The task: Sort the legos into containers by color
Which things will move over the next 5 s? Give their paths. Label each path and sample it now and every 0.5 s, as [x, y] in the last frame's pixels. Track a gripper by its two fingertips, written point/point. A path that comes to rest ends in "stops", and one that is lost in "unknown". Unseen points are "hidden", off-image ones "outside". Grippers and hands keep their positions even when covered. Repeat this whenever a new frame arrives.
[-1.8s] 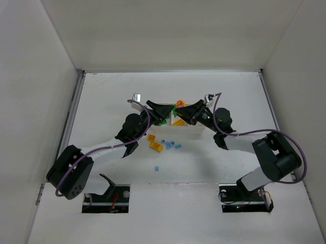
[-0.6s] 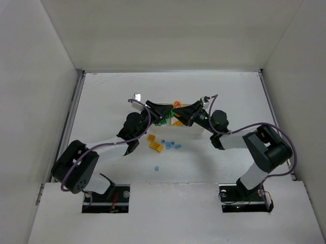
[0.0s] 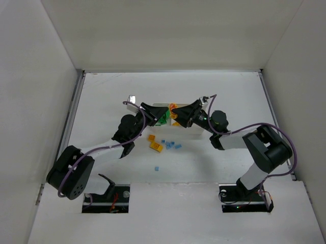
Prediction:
green lego brick: [167, 113] [165, 116] [154, 123] [151, 122] [155, 119] [159, 117] stops
rounded orange printed lego: [173, 111] [172, 114] [175, 106] [171, 111] [178, 118] [182, 115] [182, 115] [182, 115] [182, 115] [182, 115] hidden
long orange lego brick: [156, 146] [156, 146] [156, 146] [156, 146] [156, 146] [156, 146] [156, 146] [156, 146] [156, 146] [159, 137] [171, 121]
robot's left gripper: [165, 110]/[167, 107] [162, 116]/[164, 113] [150, 118]/[152, 116] [146, 118]/[149, 116] [150, 115]/[154, 113] [155, 111]/[163, 108] [147, 114]/[155, 112] [136, 133]/[144, 130] [136, 135]/[144, 132] [138, 137]/[146, 135] [144, 138]/[153, 137]
robot's right gripper: [172, 110]/[171, 115] [172, 114]/[172, 116] [171, 106]/[173, 108] [170, 110]/[173, 111] [176, 109]/[186, 112] [180, 120]/[182, 120] [156, 145]/[166, 141] [152, 148]/[161, 143] [152, 148]/[160, 144] [155, 146]/[159, 144] [174, 116]/[179, 115]

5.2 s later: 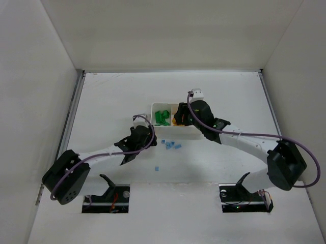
square orange lego brick: hidden hidden [162, 123] hidden [176, 122] stops
robot's left gripper: [145, 137]/[156, 137] [149, 137]/[154, 137] [153, 130]/[159, 131] [174, 115]/[182, 116] [156, 115]/[166, 114] [134, 128]/[143, 125] [133, 130]/[142, 128] [133, 132]/[142, 129] [150, 140]/[157, 140] [162, 144]/[169, 145] [165, 146]/[171, 147]
robot's right gripper: [175, 115]/[184, 114] [176, 116]/[185, 116] [183, 117]/[186, 117] [191, 124]/[195, 125] [161, 164]/[167, 160] [153, 172]/[159, 169] [154, 170]/[158, 167] [155, 167]/[157, 166] [177, 124]/[179, 124] [193, 115]/[201, 115] [192, 114]/[200, 115]

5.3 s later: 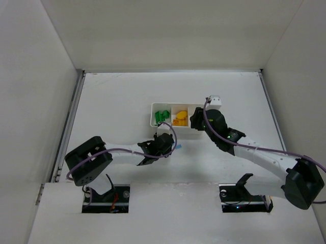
robot's left gripper: [166, 145]/[171, 146] [165, 145]/[168, 146] [175, 124]/[178, 124] [194, 114]/[200, 115] [174, 115]/[180, 115] [153, 134]/[159, 134] [154, 141]/[159, 141] [154, 143]/[160, 143] [154, 142]/[160, 142] [154, 142]/[160, 143] [156, 140]/[163, 141]
robot's right gripper: [191, 117]/[199, 117] [184, 129]/[190, 128] [195, 133]/[196, 133] [201, 134]/[203, 134] [180, 146]/[183, 145] [168, 145]/[172, 145] [166, 145]/[170, 144] [167, 143]/[173, 142] [167, 141]/[172, 140] [169, 141]/[171, 141] [180, 122]/[181, 122]

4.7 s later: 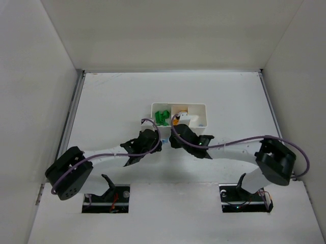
small blue lego: [163, 142] hidden hidden hidden hidden hidden hidden [190, 123] hidden hidden [190, 123]
robot's left gripper: [154, 143]/[161, 143] [157, 140]/[164, 141] [160, 140]/[165, 141] [162, 141]/[165, 141] [178, 123]/[181, 124] [192, 118]/[199, 120] [173, 126]/[178, 127] [162, 140]/[168, 141] [164, 139]/[169, 140] [162, 141]/[165, 141] [156, 134]/[159, 135]
robot's right gripper: [170, 138]/[172, 138] [194, 114]/[196, 114] [190, 120]/[196, 120] [184, 135]/[189, 134] [197, 131]/[198, 132] [201, 132]/[203, 133] [187, 143]/[189, 143] [183, 141]/[185, 140] [182, 142]/[184, 142] [174, 144]/[180, 143] [169, 141]/[176, 139]

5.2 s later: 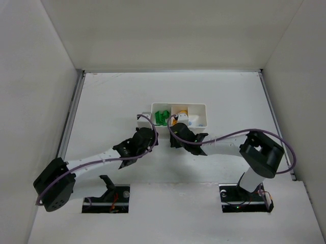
robot's left gripper: [154, 133]/[157, 133] [151, 132]/[154, 132] [149, 130]/[152, 130] [156, 124]/[159, 124] [190, 117]/[194, 117] [183, 116]/[190, 118] [170, 140]/[179, 143] [174, 147]/[181, 152] [177, 144]/[183, 149] [180, 143]/[185, 147] [180, 143]/[184, 147]
robot's right gripper: [171, 140]/[176, 139] [171, 139]/[177, 138] [172, 139]/[174, 138] [175, 135]/[177, 135] [203, 127]/[205, 127] [200, 124]/[202, 125] [196, 117]/[202, 117] [197, 112]/[203, 113] stops

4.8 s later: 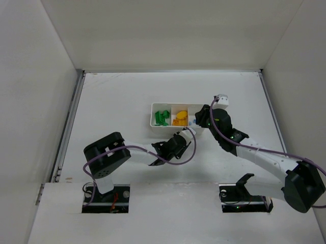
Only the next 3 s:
robot's left gripper: [180, 143]/[184, 147] [178, 145]/[183, 149] [177, 146]/[179, 148] [189, 121]/[193, 123] [183, 113]/[201, 119] [139, 117]/[157, 115] [115, 134]/[132, 125]
robot's right gripper: [196, 113]/[202, 114] [196, 114]/[202, 114] [197, 113]/[202, 114] [211, 112]/[217, 114] [212, 112]/[218, 114] [215, 113]/[216, 113] [222, 109]/[235, 117]

